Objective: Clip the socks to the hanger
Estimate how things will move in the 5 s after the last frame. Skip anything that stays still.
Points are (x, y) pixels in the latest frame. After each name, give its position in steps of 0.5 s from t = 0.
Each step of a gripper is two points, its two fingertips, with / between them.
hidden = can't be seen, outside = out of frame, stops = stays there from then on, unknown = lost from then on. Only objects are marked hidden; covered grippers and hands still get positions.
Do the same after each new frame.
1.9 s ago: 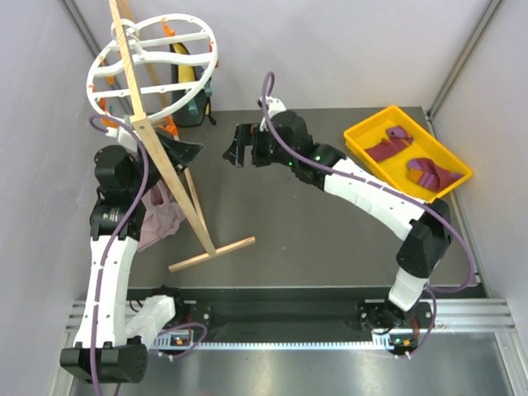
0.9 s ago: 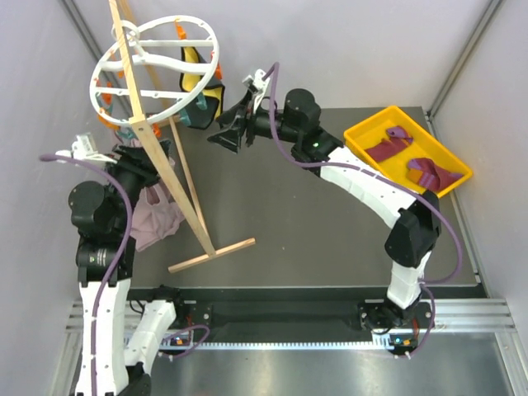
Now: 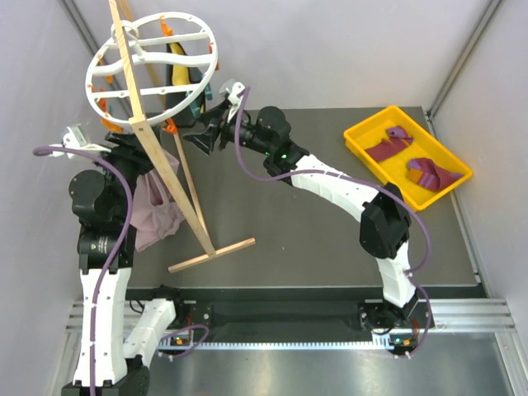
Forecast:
white round clip hanger: (151, 68) (152, 68) (152, 67) (148, 66) (155, 65) (155, 69) (156, 70) (159, 68) (152, 72) (157, 75) (159, 76)
robot's left gripper: (147, 133)/(157, 125) (174, 126)/(183, 119) (183, 121)/(189, 114) (183, 109)/(191, 102) (188, 108)/(196, 102) (159, 121)/(172, 115) (165, 131)/(179, 123) (174, 122)/(178, 120) (179, 127)/(182, 124) (181, 130)/(184, 127) (185, 131)/(187, 128)
robot's right gripper: (183, 135)/(193, 119) (185, 117)/(190, 110) (187, 114)/(188, 112) (190, 122)/(192, 120) (196, 122)/(197, 120) (194, 113)/(195, 111) (195, 114)/(196, 112) (194, 114)/(195, 112) (197, 134)/(208, 116) (198, 151)/(201, 134) (194, 142)/(195, 126)

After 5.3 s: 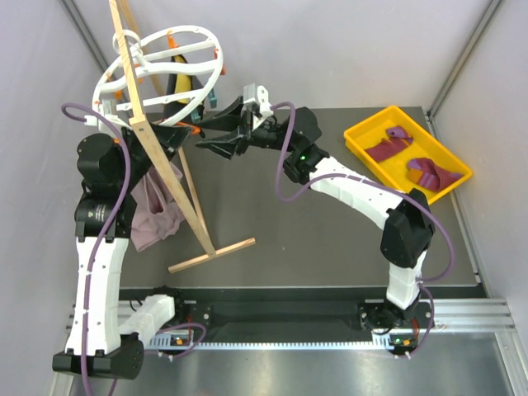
white round clip hanger: (158, 78) (160, 78) (159, 78) (153, 80) (148, 85) (148, 87) (143, 89) (137, 91) stops
robot's left gripper: (187, 131)/(189, 128) (188, 131)/(190, 129) (186, 131)/(188, 127) (172, 139)/(184, 126) (167, 126)/(177, 118) (173, 121)/(179, 114) (177, 118)/(179, 115) (178, 120)/(178, 119) (176, 122)/(177, 121) (175, 125)/(176, 124) (178, 128)/(178, 127)
robot's right gripper: (194, 142)/(195, 126) (191, 139)/(191, 127) (190, 133)/(190, 132) (185, 132)/(185, 132) (184, 136)/(184, 136) (187, 136)/(187, 136) (187, 135)/(187, 135) (190, 134)/(182, 138) (239, 132)/(255, 131) (385, 126)/(397, 132) (412, 177)/(421, 184)

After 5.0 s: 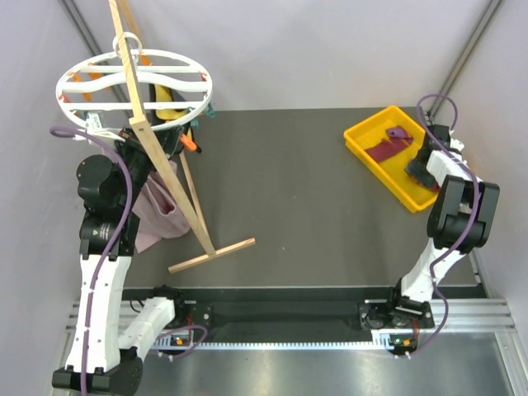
maroon sock with orange cuff: (432, 174) (429, 171) (427, 169) (400, 156) (297, 167) (254, 169) (236, 168) (225, 168) (221, 170) (214, 173) (214, 175)
robot's right gripper: (414, 178)/(425, 186) (419, 178)/(430, 187) (424, 179)/(424, 179) (406, 155)/(406, 155) (303, 150)/(303, 150) (247, 155)/(247, 155) (237, 146)/(237, 146) (227, 141)/(227, 141) (219, 145)/(219, 145) (210, 153)/(210, 153) (207, 151)/(207, 151)

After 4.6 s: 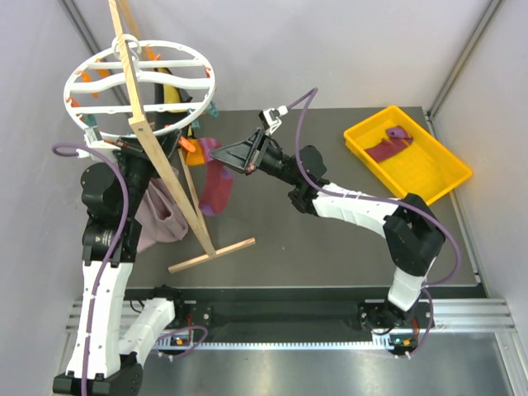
maroon sock with orange cuff: (212, 173) (214, 175) (213, 175) (203, 183) (196, 190) (203, 186) (202, 182) (205, 183) (208, 182) (211, 178) (214, 173)
white round clip hanger: (139, 89) (140, 91) (151, 85) (158, 83) (158, 85) (159, 84) (157, 83) (157, 82) (154, 78) (167, 71) (175, 68)
robot's left gripper: (176, 133)/(176, 132) (176, 134)/(176, 133) (173, 140)/(175, 130) (164, 153)/(169, 140) (155, 153)/(163, 145) (188, 142)/(194, 137) (173, 142)/(178, 137) (186, 144)/(189, 140) (202, 141)/(205, 136) (196, 138)/(204, 131) (201, 137)/(212, 132)
robot's right gripper: (210, 152)/(210, 152) (207, 151)/(207, 151) (204, 149)/(204, 149) (200, 158)/(199, 161) (206, 170)/(213, 166) (202, 138)/(209, 130) (201, 143)/(208, 136) (198, 135)/(208, 122) (202, 128)/(203, 126) (211, 127)/(213, 125) (211, 128)/(213, 126)

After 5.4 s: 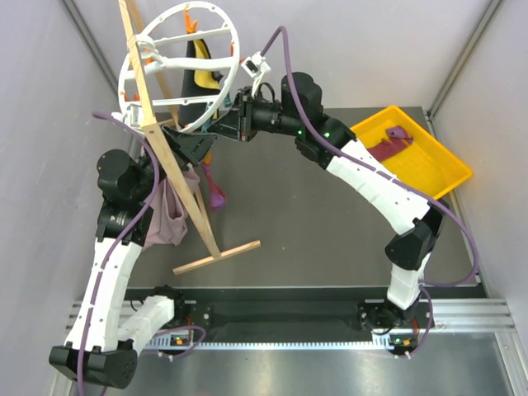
maroon sock with orange cuff: (210, 177) (207, 176) (212, 173) (205, 177) (204, 177) (199, 180) (200, 181) (195, 180) (192, 182) stops
white round clip hanger: (178, 69) (170, 74) (167, 73) (169, 73) (167, 75) (174, 74) (175, 74) (177, 73) (176, 74) (172, 77) (170, 78)
robot's left gripper: (205, 136)/(215, 133) (204, 133)/(210, 131) (203, 129)/(210, 127) (202, 126)/(209, 124) (200, 133)/(210, 129) (193, 137)/(205, 131) (197, 130)/(205, 122) (198, 124)/(201, 117) (198, 118)/(199, 116) (195, 117)/(195, 117) (194, 120)/(194, 120)
robot's right gripper: (208, 130)/(209, 128) (204, 128)/(214, 120) (202, 129)/(210, 120) (195, 125)/(199, 117) (191, 132)/(193, 129) (198, 126)/(200, 123) (204, 140)/(205, 138) (203, 140)/(204, 138) (201, 139)/(202, 137) (217, 149)/(229, 137) (367, 105)/(395, 112)

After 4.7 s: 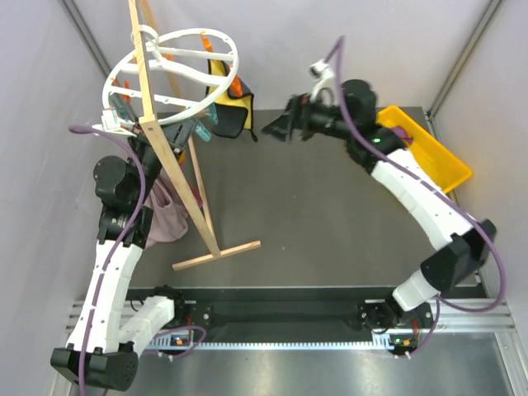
maroon sock with orange cuff: (189, 183) (188, 183) (188, 183) (187, 183) (187, 183) (186, 184) (179, 186) (184, 184) (179, 186) (183, 185) (179, 186)
maroon sock with purple cuff: (390, 144) (390, 144) (390, 144) (390, 144) (388, 143) (388, 141) (389, 134) (297, 165) (263, 171) (241, 164) (248, 168)
robot's right gripper: (262, 129)/(280, 121) (402, 120)/(419, 128) (392, 140)/(408, 151) (400, 131)/(407, 143) (396, 133)/(398, 139) (396, 136)/(396, 136) (400, 113)/(400, 113) (302, 137)/(302, 137) (249, 145)/(249, 145) (239, 141)/(239, 141) (234, 141)/(234, 141)

